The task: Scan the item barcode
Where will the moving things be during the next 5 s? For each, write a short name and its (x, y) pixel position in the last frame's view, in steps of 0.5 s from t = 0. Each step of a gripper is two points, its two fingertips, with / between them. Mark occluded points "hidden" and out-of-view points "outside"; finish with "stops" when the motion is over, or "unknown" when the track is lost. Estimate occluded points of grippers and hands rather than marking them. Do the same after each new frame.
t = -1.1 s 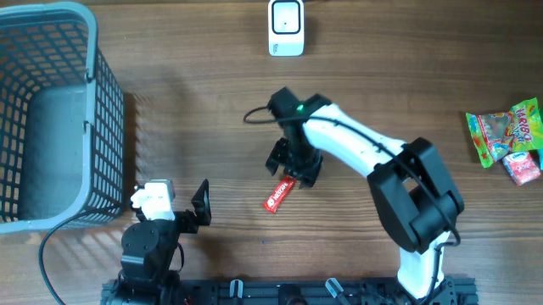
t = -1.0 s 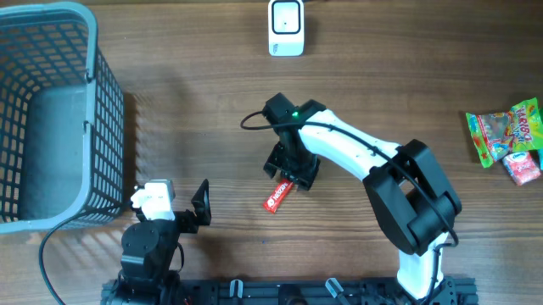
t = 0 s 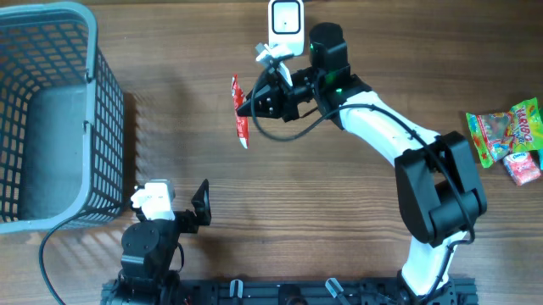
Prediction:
red Nescafe stick sachet: (240, 111) (236, 100) (238, 108) (249, 121) (279, 47) (278, 40) (385, 70) (492, 101) (499, 103) stops
robot's right gripper: (238, 112)/(238, 112) (235, 106)/(235, 105) (231, 99)/(231, 99) (246, 139)/(246, 139) (284, 24)/(284, 24) (259, 33)/(259, 34) (387, 48)/(388, 48) (487, 81)/(505, 116) (537, 28)/outside outside (464, 161)/(511, 156)

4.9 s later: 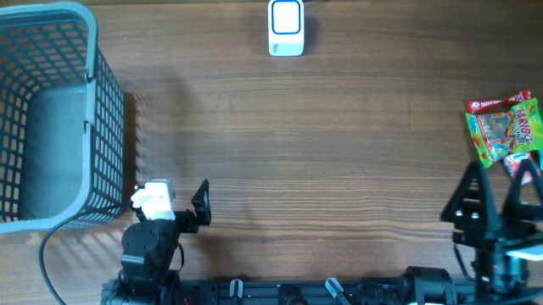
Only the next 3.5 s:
robot's left gripper: (162, 182)/(204, 182) (162, 182)/(204, 182) (162, 182)/(204, 182) (162, 182)/(204, 182) (161, 180)/(203, 180) (137, 161)/(184, 160) (141, 162)/(187, 162) (141, 162)/(187, 162)
robot's right gripper: (476, 159)/(525, 156) (437, 144)/(477, 144) (413, 149)/(451, 159) (405, 151)/(447, 157) stops

